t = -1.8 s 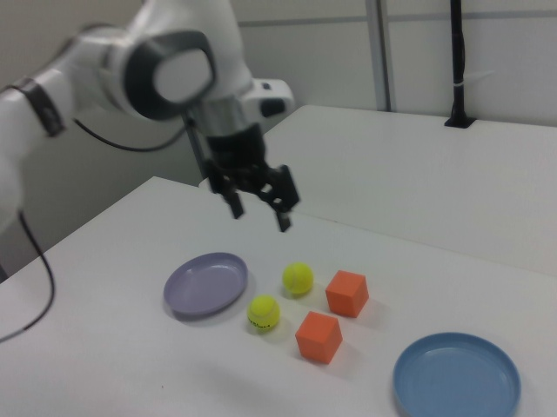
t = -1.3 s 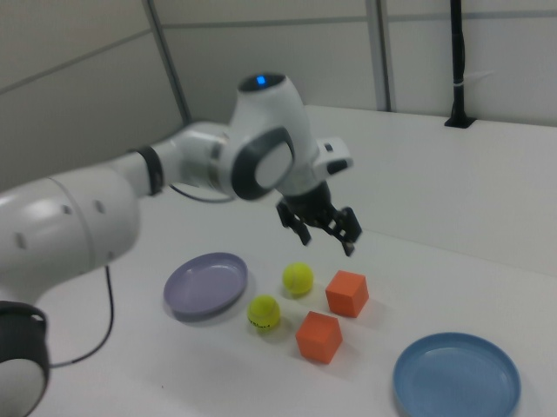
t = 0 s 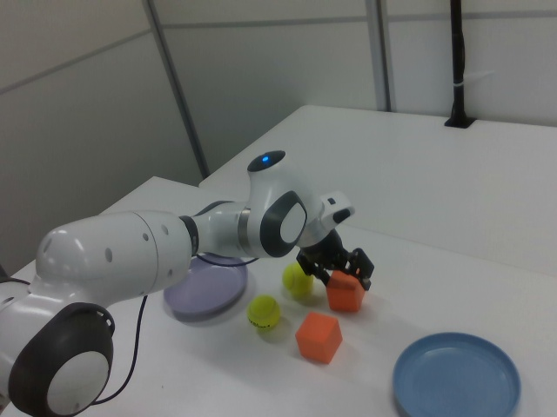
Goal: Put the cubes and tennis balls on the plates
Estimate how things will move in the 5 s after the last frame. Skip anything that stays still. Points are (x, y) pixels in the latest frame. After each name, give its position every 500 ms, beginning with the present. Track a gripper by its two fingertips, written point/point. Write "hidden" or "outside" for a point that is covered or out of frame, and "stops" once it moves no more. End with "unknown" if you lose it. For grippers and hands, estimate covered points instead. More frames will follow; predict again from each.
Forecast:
orange cube: (346, 291) (346, 291) (347, 290) (347, 290) (394, 298) (440, 306) (451, 337) (461, 367) stops
orange cube: (319, 337) (319, 337) (319, 337) (319, 337) (319, 337) (319, 337) (319, 337) (319, 337) (319, 337) (319, 337) (352, 346)
gripper: (367, 288)/(332, 287) (373, 272)/(337, 270) (364, 271)/(328, 271) (361, 293)/(326, 292) (367, 289)/(343, 288) (454, 320)/(426, 314) (470, 346)/(429, 335) (376, 313)/(337, 304) (308, 325)/(271, 321) (335, 340)/(299, 338) (349, 340)/(324, 338)

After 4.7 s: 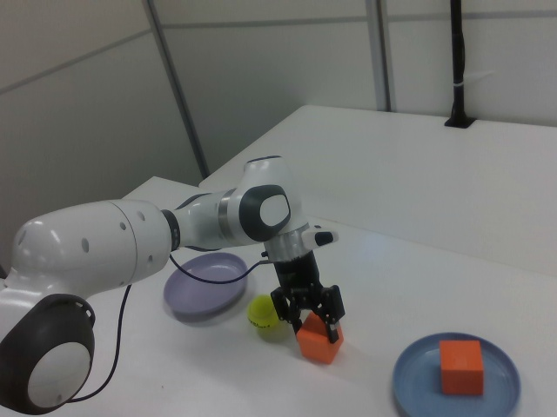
orange cube: (319, 337) (376, 353) (422, 366) (426, 374) (431, 381) stops
yellow tennis ball: hidden hidden (298, 278) (298, 278) (298, 278) (295, 272) (292, 265) (288, 257) (223, 249) (220, 261) (216, 272)
gripper: (335, 341)/(303, 340) (393, 351)/(366, 346) (435, 368)/(403, 360) (403, 317)/(362, 308) (318, 269)/(281, 266) (312, 265)/(278, 266) (316, 278)/(291, 281) (300, 257)/(276, 260) (235, 249)/(211, 250) (233, 242)/(202, 242) (270, 272)/(238, 273)

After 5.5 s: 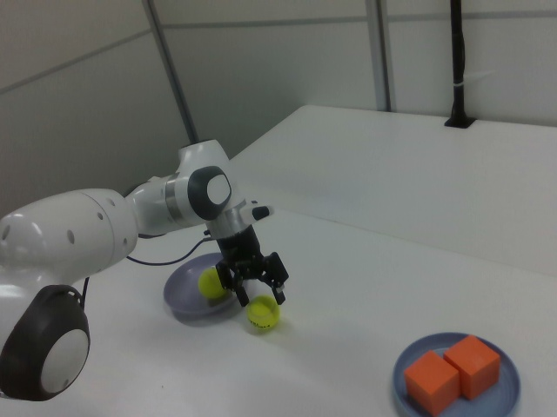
yellow tennis ball: (264, 312) (248, 292) (233, 273) (220, 258) (218, 262) (209, 263) (201, 264) (196, 265) stops
gripper: (281, 302)/(248, 304) (286, 320)/(260, 321) (273, 270)/(250, 272) (232, 259)/(210, 262) (233, 246)/(203, 248) (248, 214)/(217, 211) (281, 212)/(244, 210) (278, 226)/(234, 219) (308, 256)/(263, 237) (304, 250)/(260, 231) (294, 242)/(250, 219)

